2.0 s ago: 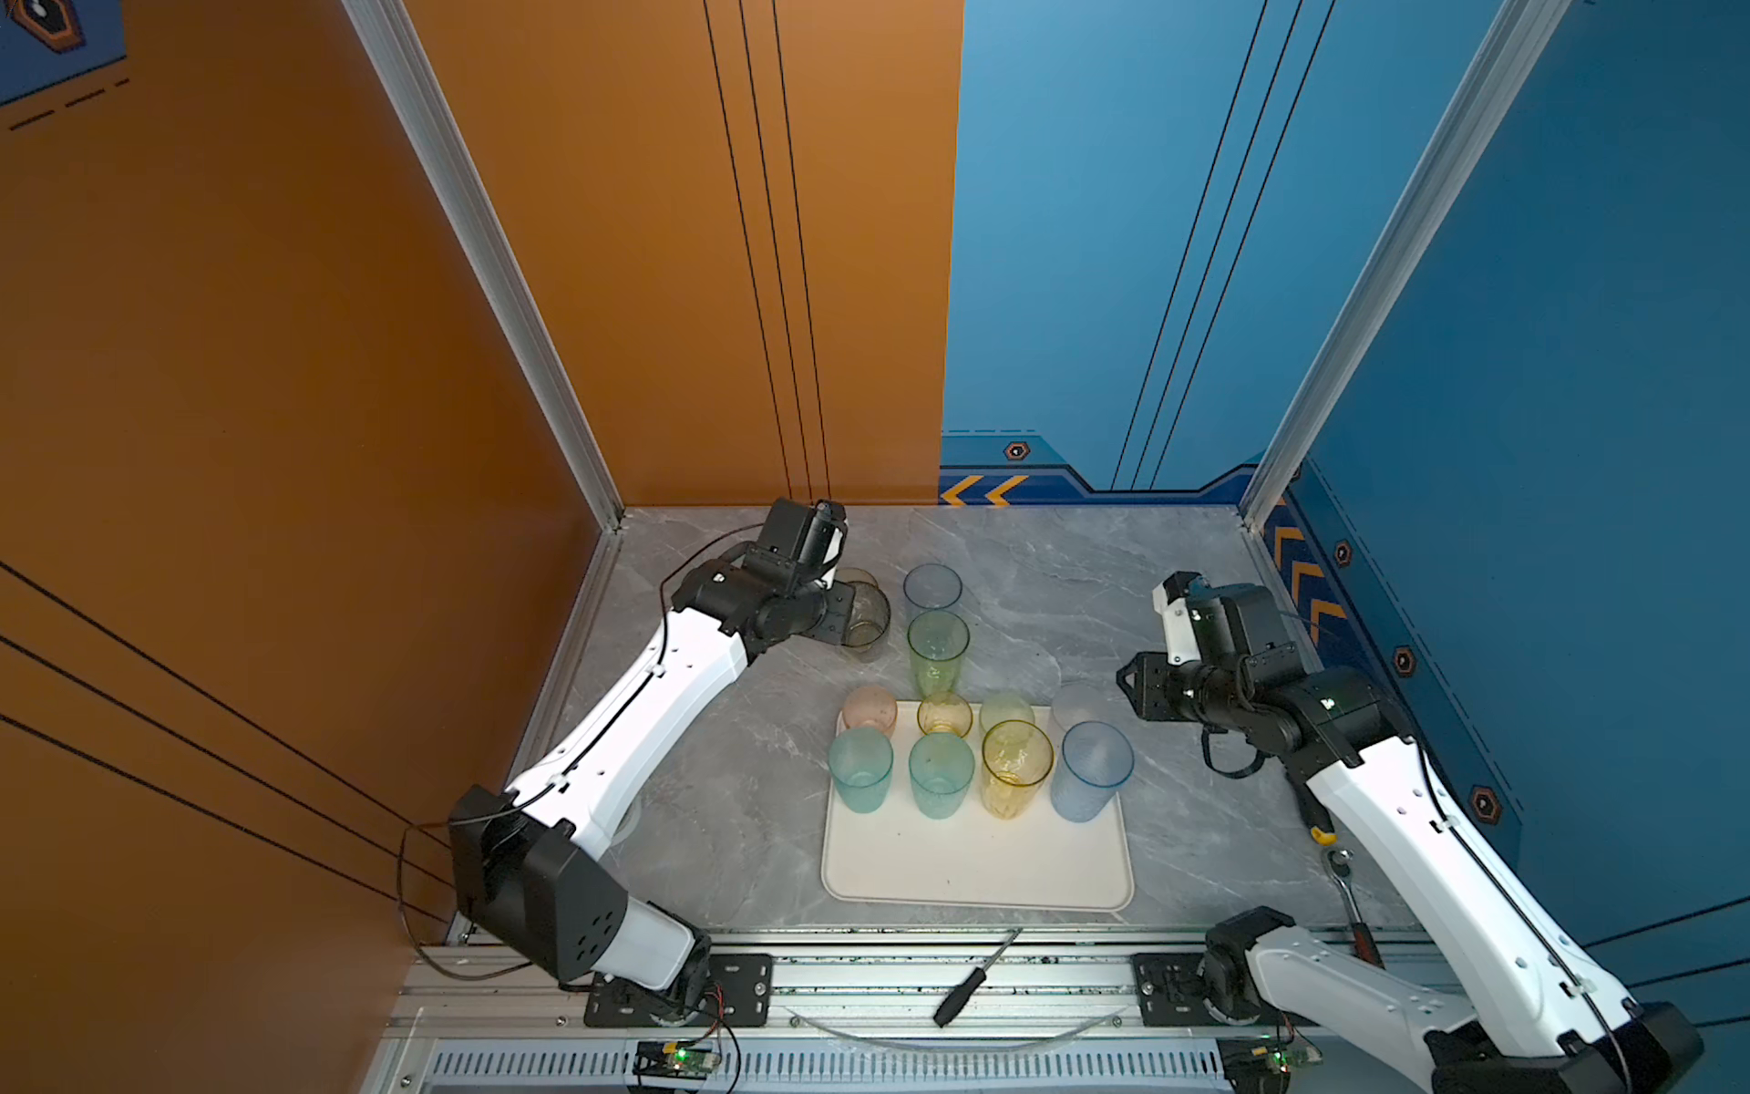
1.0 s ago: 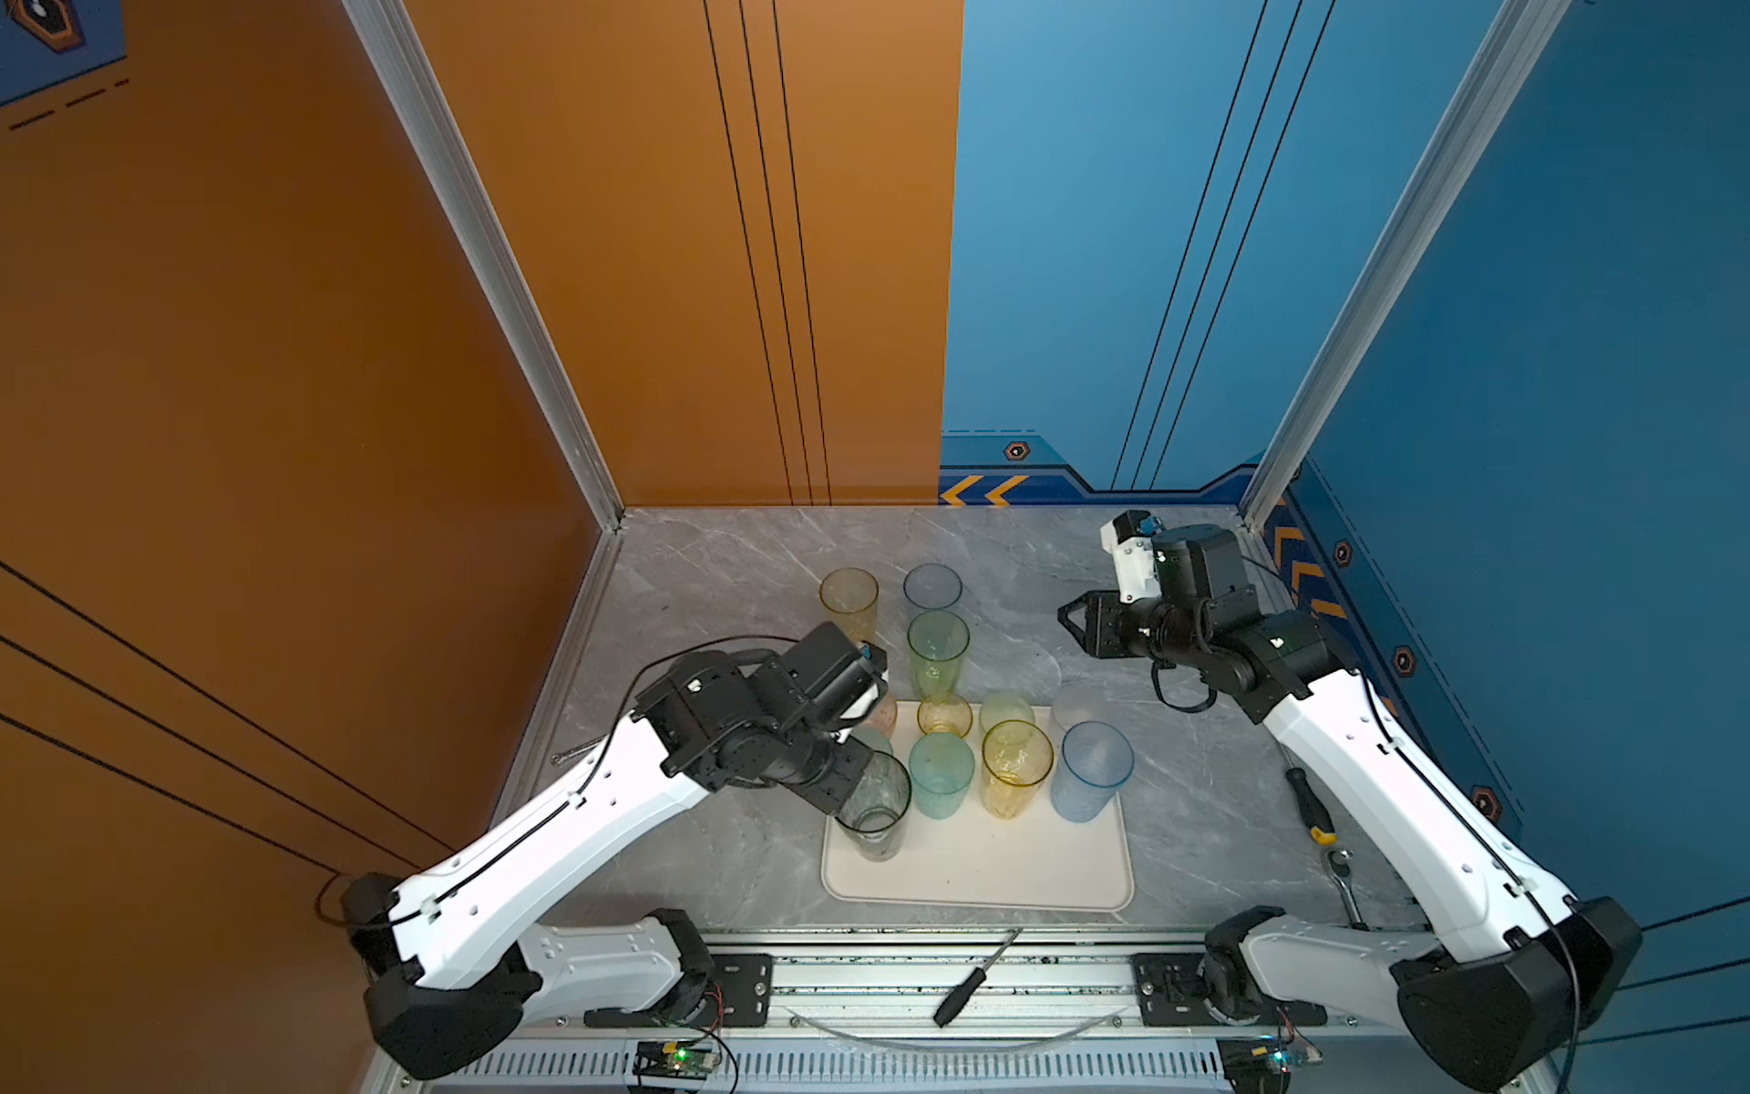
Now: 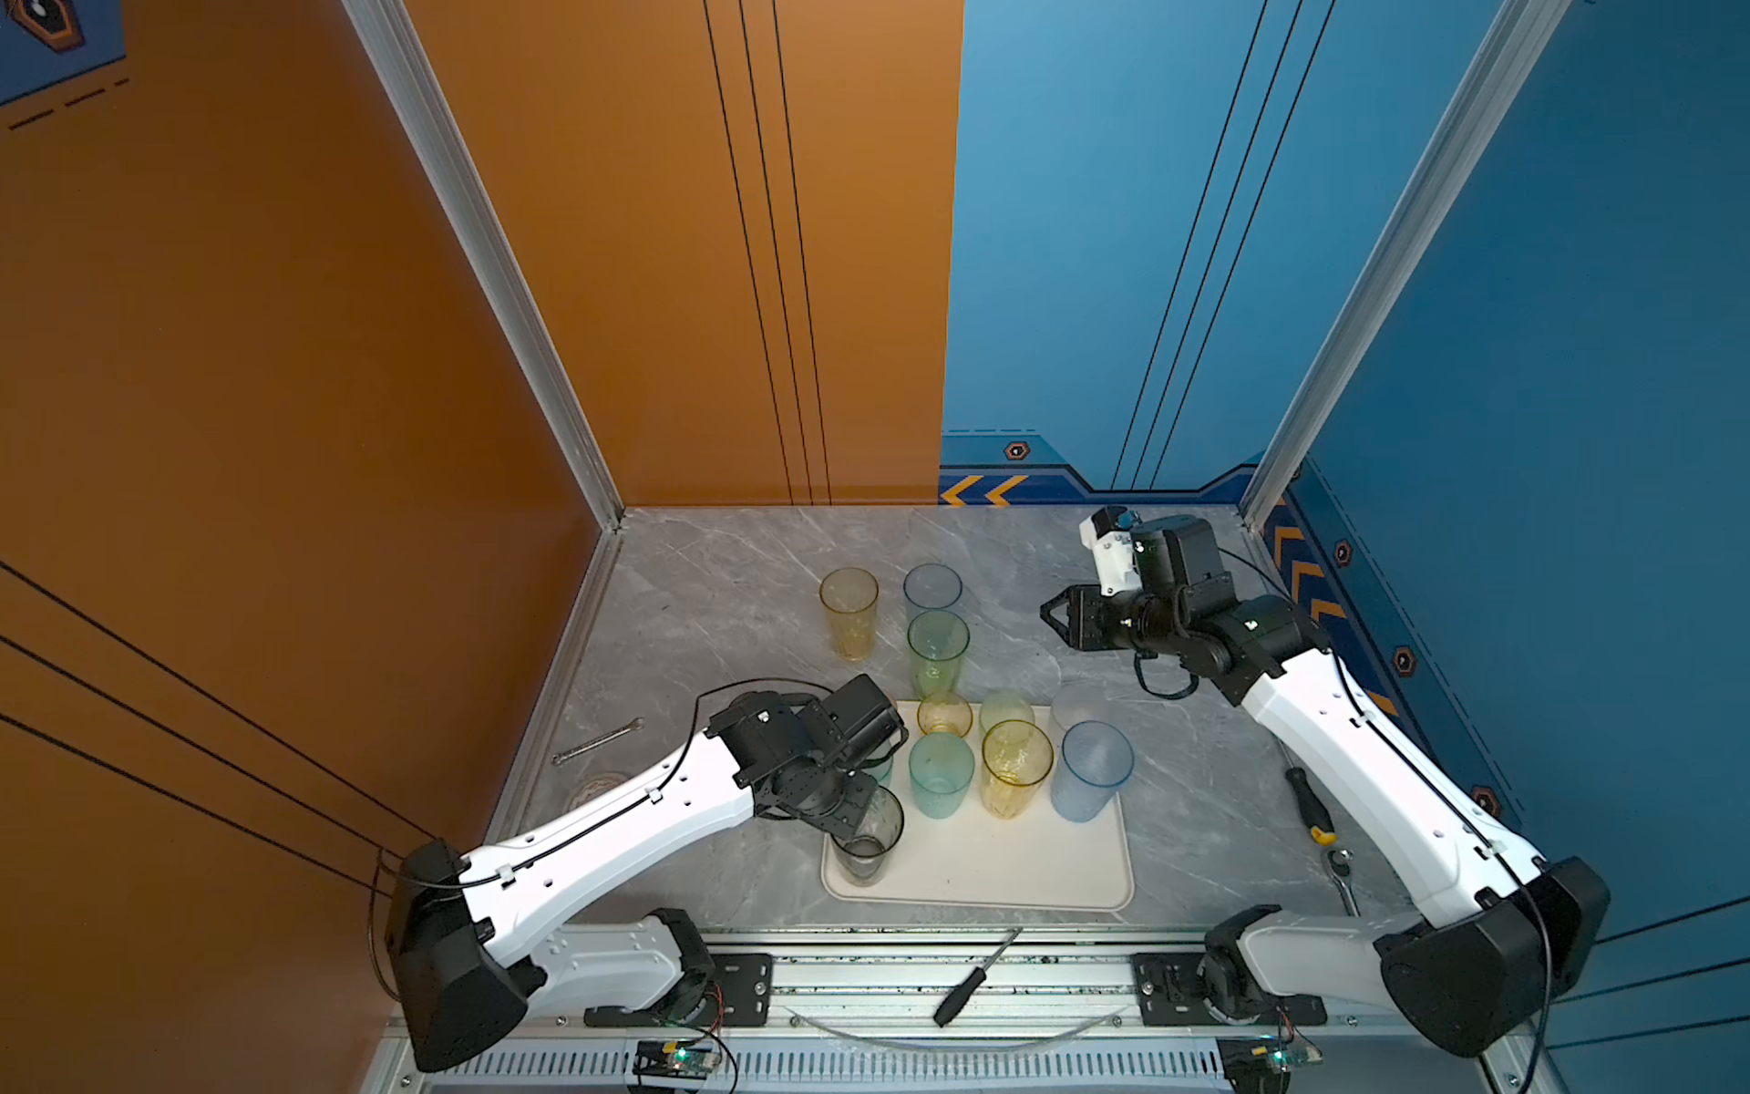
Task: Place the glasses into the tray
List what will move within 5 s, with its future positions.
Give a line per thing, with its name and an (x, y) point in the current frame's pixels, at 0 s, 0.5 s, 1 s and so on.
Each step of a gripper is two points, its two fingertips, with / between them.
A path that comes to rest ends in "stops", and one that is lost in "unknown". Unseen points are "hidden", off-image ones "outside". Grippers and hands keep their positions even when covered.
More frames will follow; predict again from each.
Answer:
robot's left gripper: (836, 803)/(839, 804) (832, 802)/(835, 804) (825, 798)/(840, 805) (798, 736)/(813, 740) (781, 638)/(796, 638) (801, 643)/(816, 644) (798, 640)/(813, 640) (795, 645)/(810, 644) stops
robot's right gripper: (1045, 612)/(1068, 611) (1032, 614)/(1054, 613) (1019, 609)/(1041, 607) (1022, 618)/(1046, 616) (997, 618)/(1014, 615) (964, 627)/(978, 623) stops

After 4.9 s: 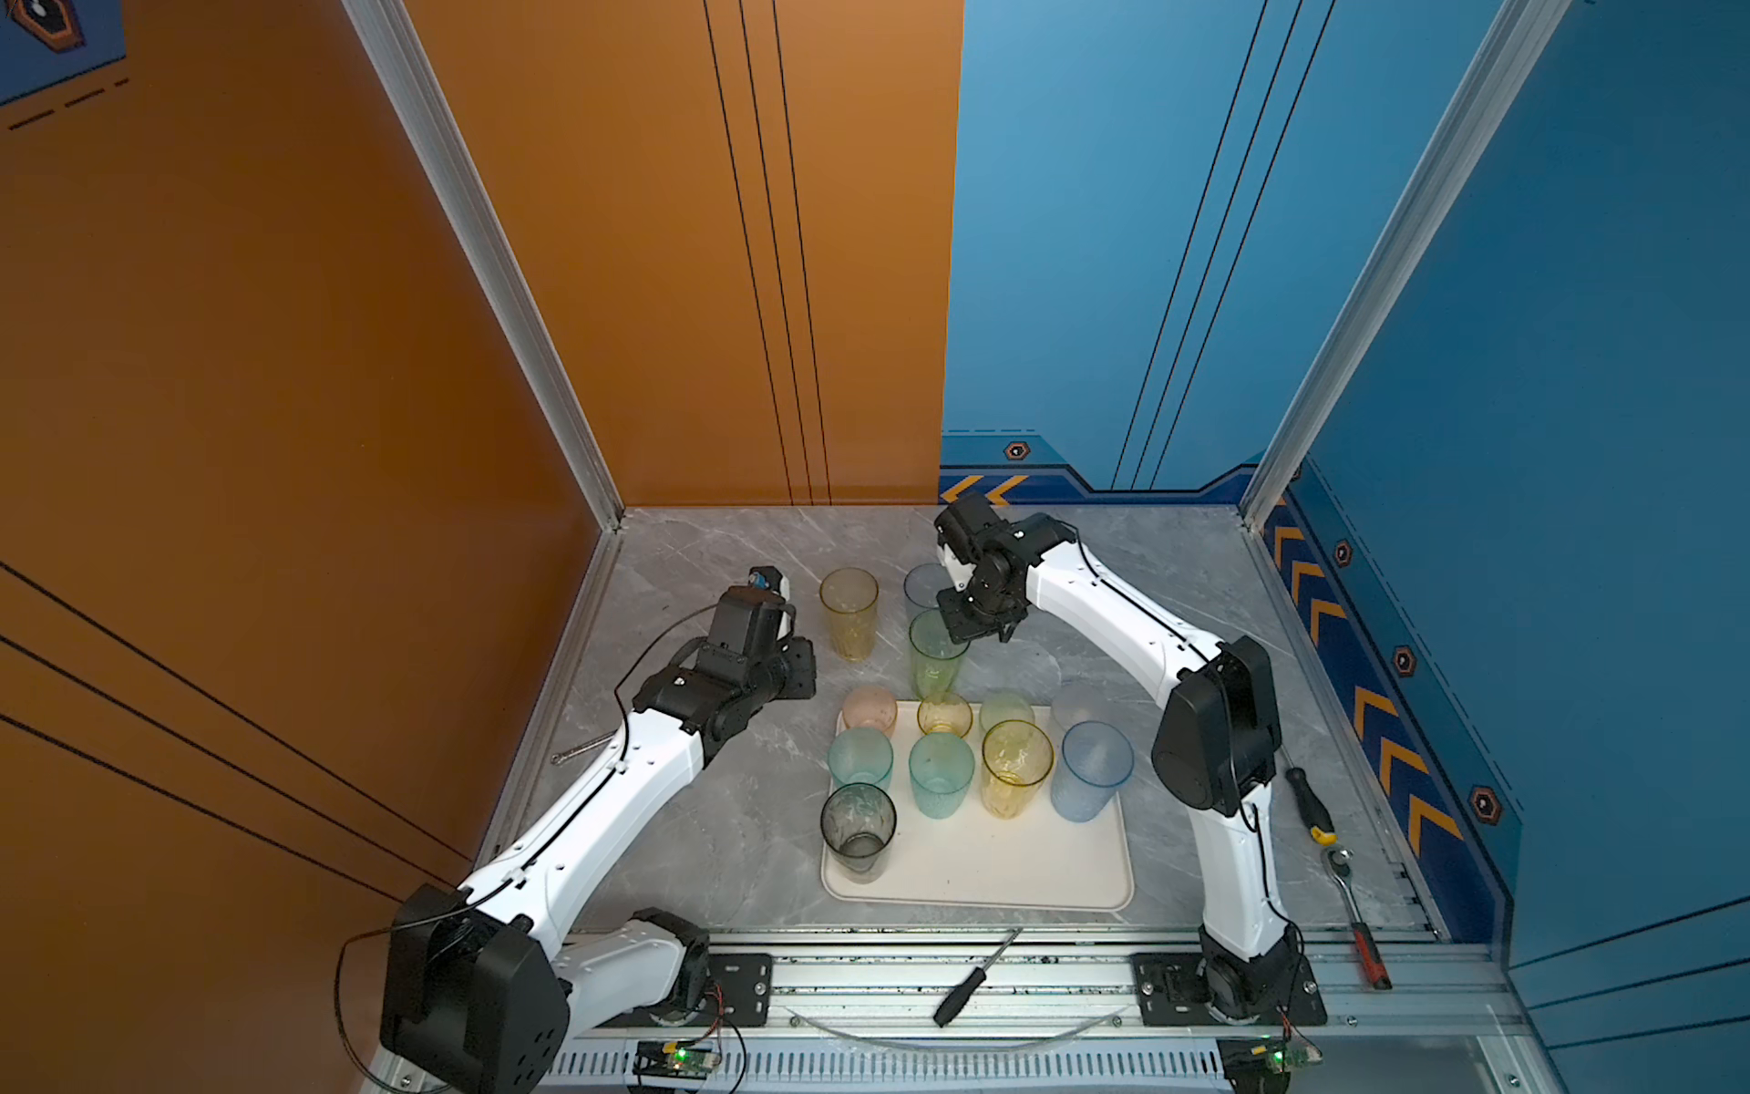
tall green glass: (938, 656) (951, 650) (1007, 623) (1038, 642) (993, 811) (957, 837) (949, 834) stops
robot's right gripper: (963, 629)/(966, 628) (975, 631)/(976, 630) (1029, 605)/(1031, 604) (1087, 615)/(1089, 614) (1018, 771)/(1019, 770) (975, 800)/(976, 798) (970, 800)/(971, 798) (964, 797)/(965, 796) (958, 802)/(959, 801) stops

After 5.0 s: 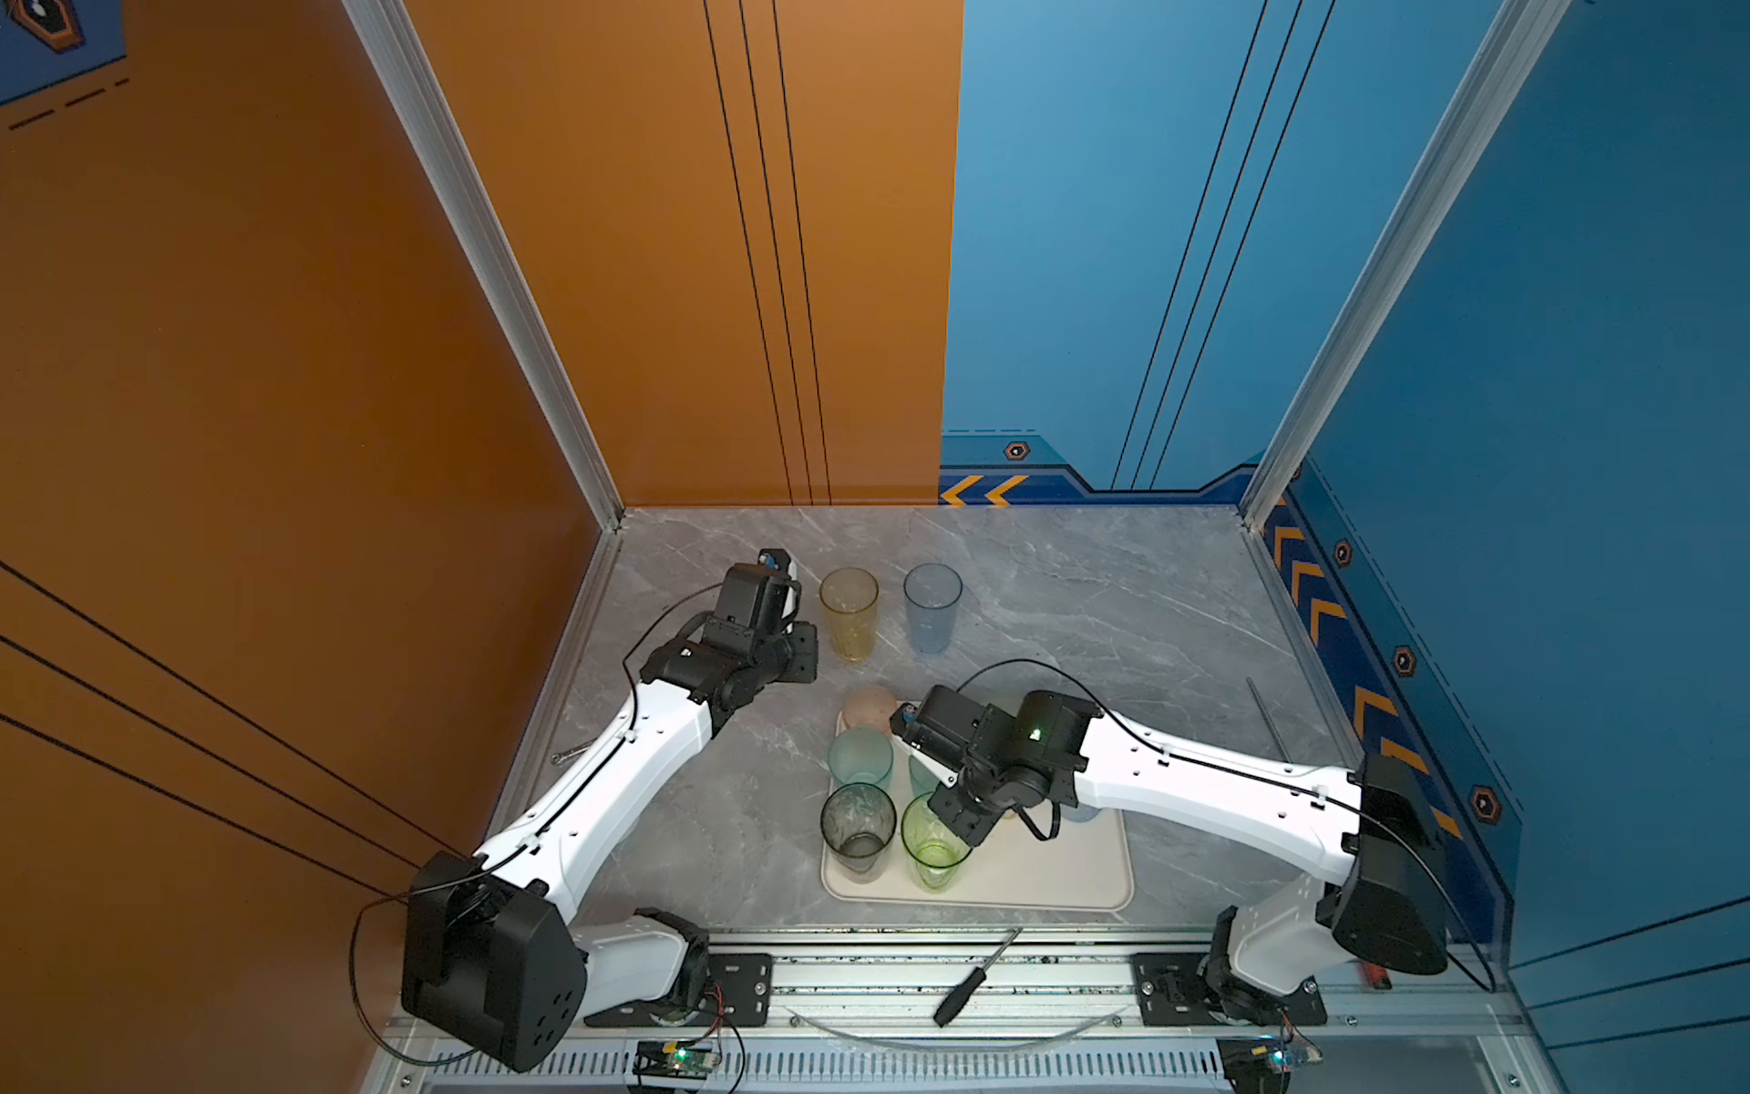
tall amber glass: (850, 613) (850, 613) (850, 613) (850, 613) (850, 613) (850, 613) (850, 613) (852, 613) (856, 613) (849, 586) (834, 542)
robot's left gripper: (791, 641)/(806, 641) (791, 641)/(806, 641) (784, 643)/(799, 644) (784, 617)/(799, 617) (789, 609)/(802, 609) (799, 584)/(812, 584) (811, 578)/(824, 578) (822, 584)/(834, 585) (833, 586)/(842, 587) (831, 585)/(834, 586) (803, 528)/(806, 529)
robot's right gripper: (953, 808)/(959, 801) (951, 808)/(963, 794) (973, 765)/(993, 746) (1019, 686)/(1045, 674) (1024, 674)/(1051, 664) (1019, 672)/(1046, 663) (1019, 662)/(1045, 653) (1021, 661)/(1047, 652) (1022, 659)/(1049, 651) (1026, 658)/(1052, 651) (1072, 652)/(1099, 650)

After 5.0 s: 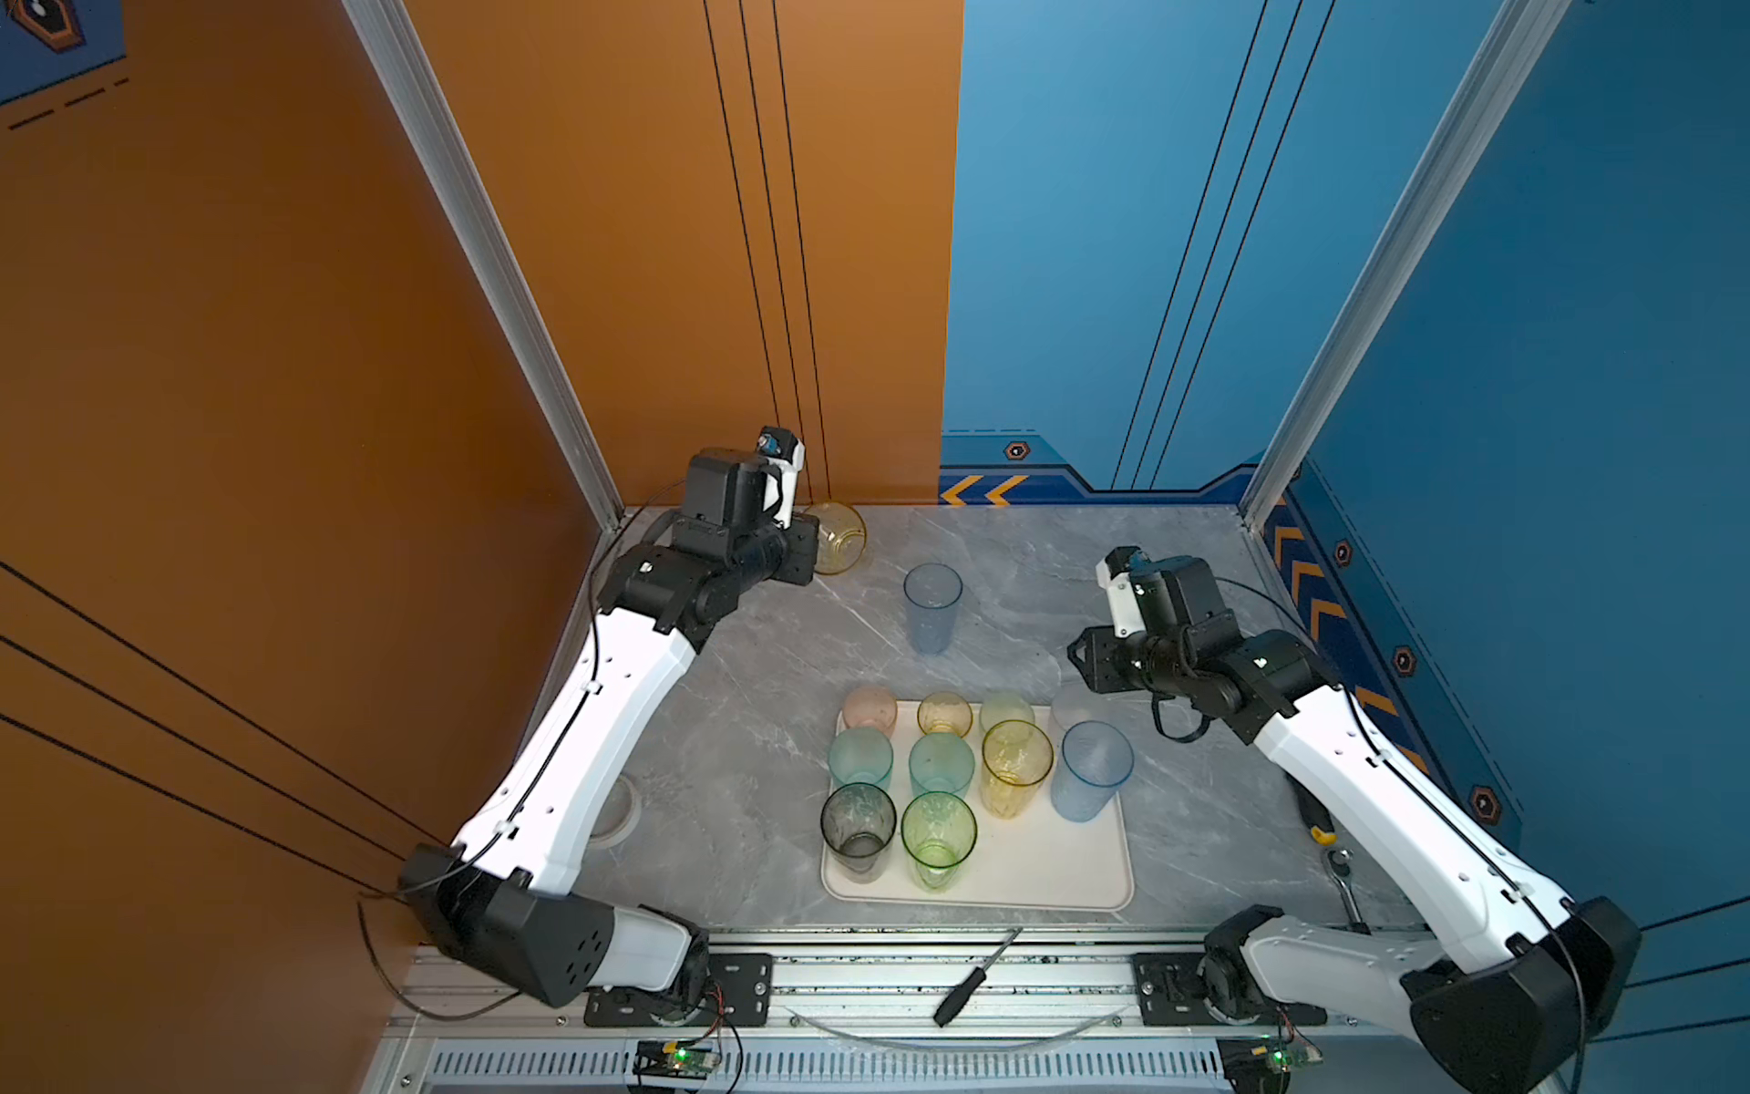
tall amber glass: (834, 542) (941, 699) (1017, 798) (1039, 837) (1036, 840) (1031, 840) stops
robot's left gripper: (803, 528)/(806, 529) (924, 655)/(927, 659) (1016, 765)/(1017, 768) (1035, 792)/(1036, 796) (1030, 798)/(1032, 801) (1024, 799)/(1025, 803) stops
robot's right gripper: (1072, 652)/(1099, 650) (1095, 627)/(1122, 629) (1097, 611)/(1123, 614) stops

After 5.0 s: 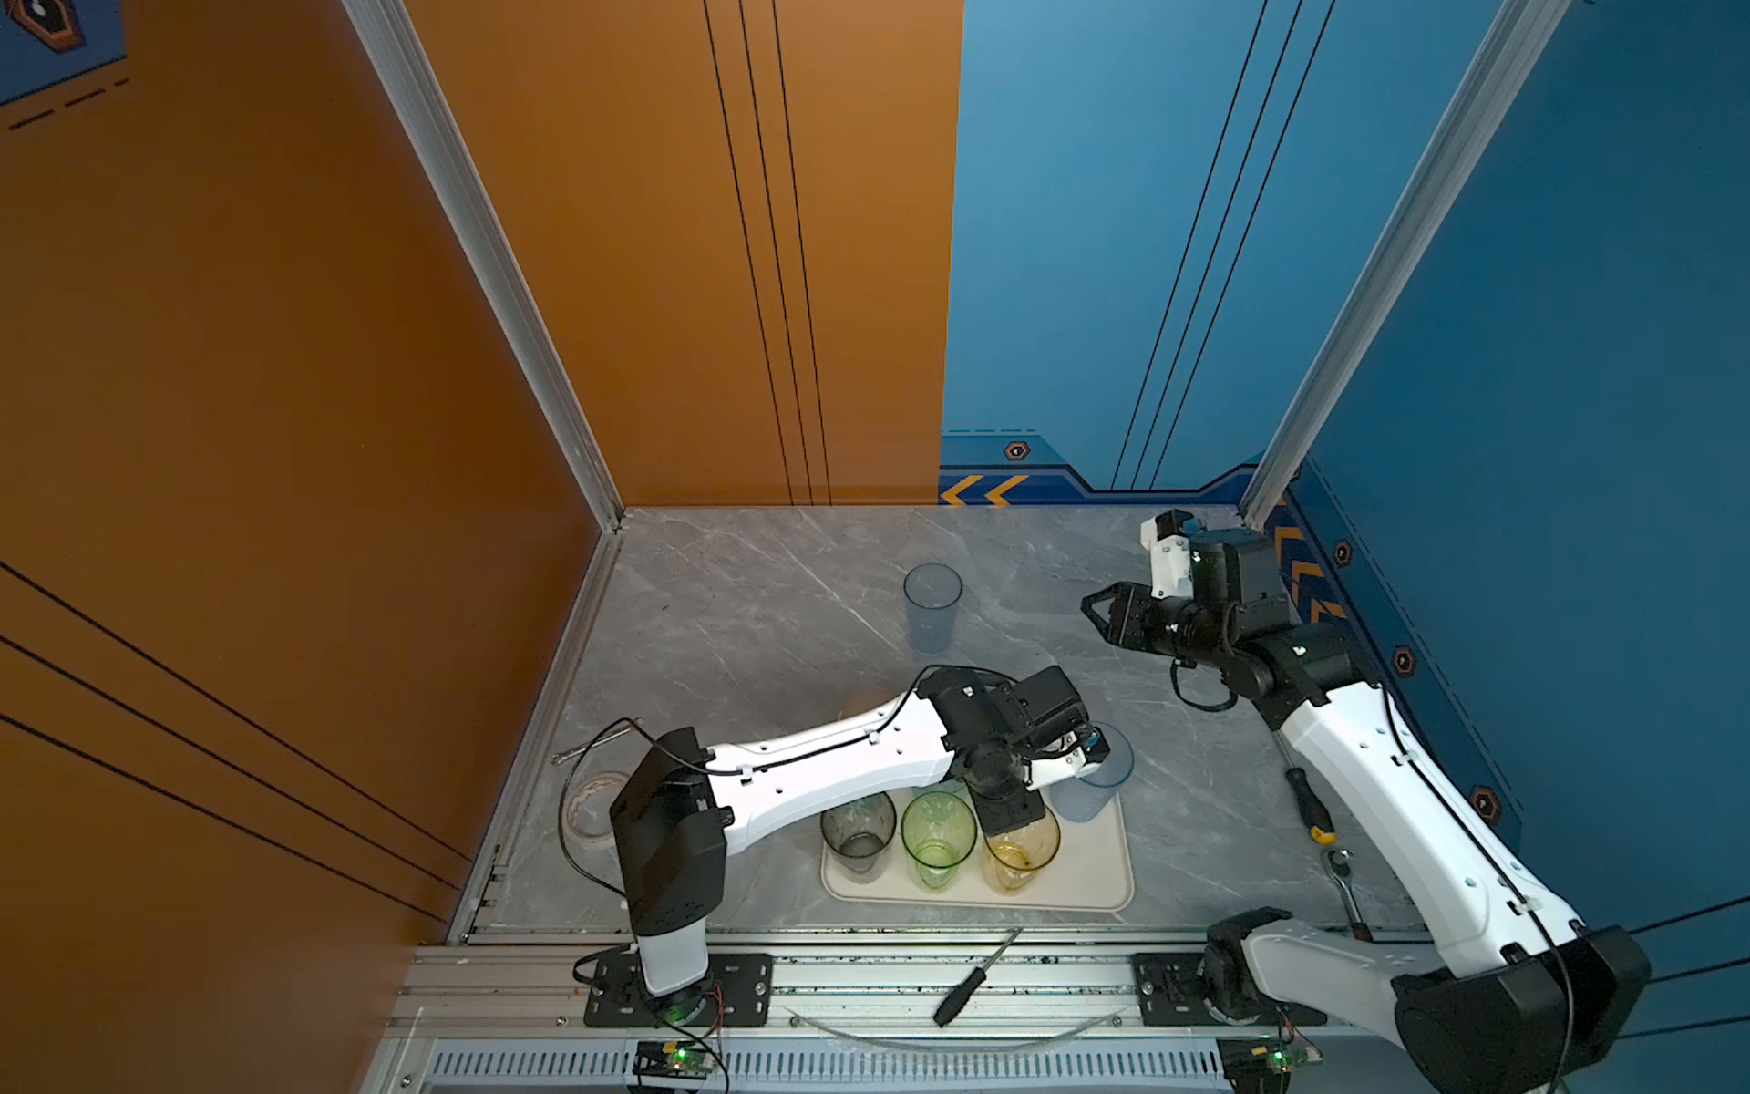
robot's left gripper: (1011, 798)/(1016, 811) (1011, 794)/(1016, 807) (1000, 761)/(1005, 774) (858, 649)/(871, 655) (799, 648)/(815, 650) (788, 653)/(805, 653) (778, 656)/(795, 656) stops
robot's right gripper: (1087, 604)/(1111, 609) (1087, 604)/(1111, 609) (1086, 604)/(1110, 609) (1073, 595)/(1097, 599) (1041, 588)/(1066, 590) (997, 573)/(1017, 571) (968, 584)/(984, 581) (959, 578)/(974, 575) stops

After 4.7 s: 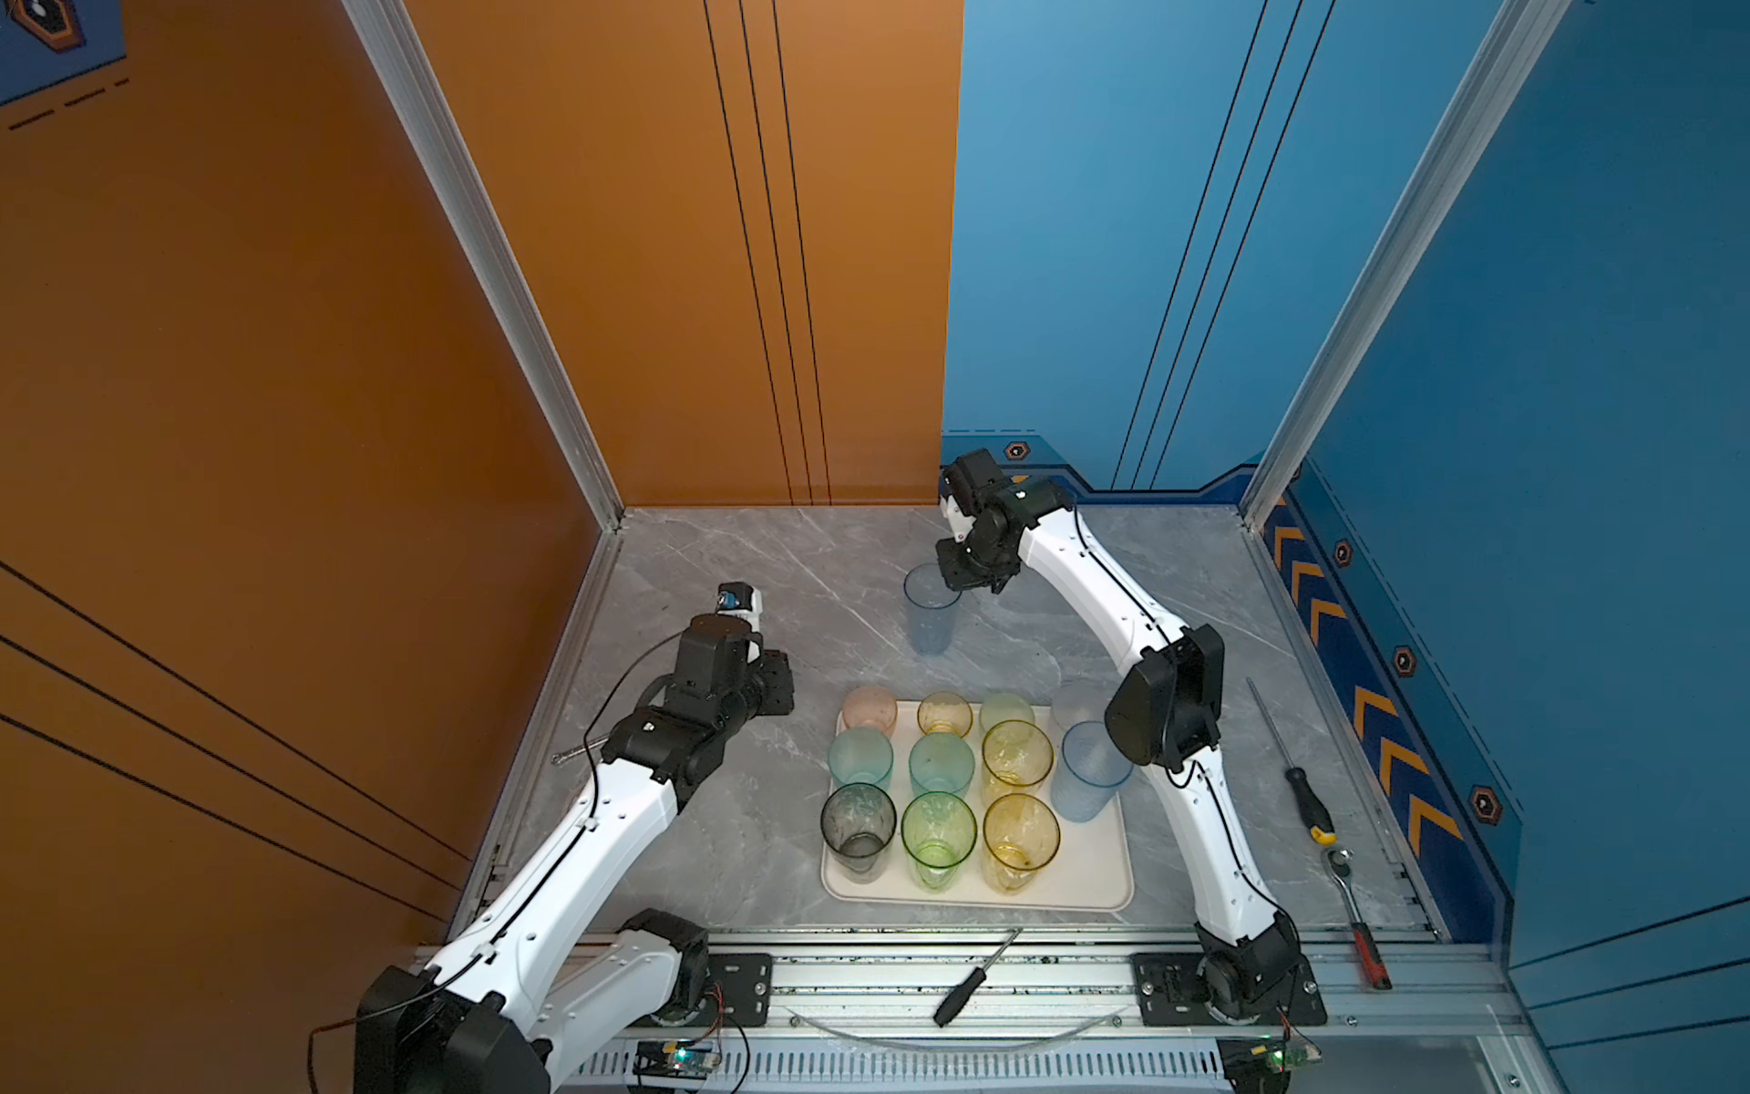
tall blue glass: (932, 607) (932, 607) (929, 607) (933, 598) (1008, 587) (1123, 627) (1164, 763) (1145, 824) (1119, 829) (1099, 826) (1096, 827)
robot's right gripper: (953, 580)/(963, 577) (951, 577)/(960, 576) (953, 577)/(956, 577) (950, 580)/(952, 579) (1030, 543)/(1032, 543) (1201, 616)/(1203, 616) (1226, 746)/(1228, 745) (1192, 808)/(1193, 808) (1146, 803)/(1148, 802) stops

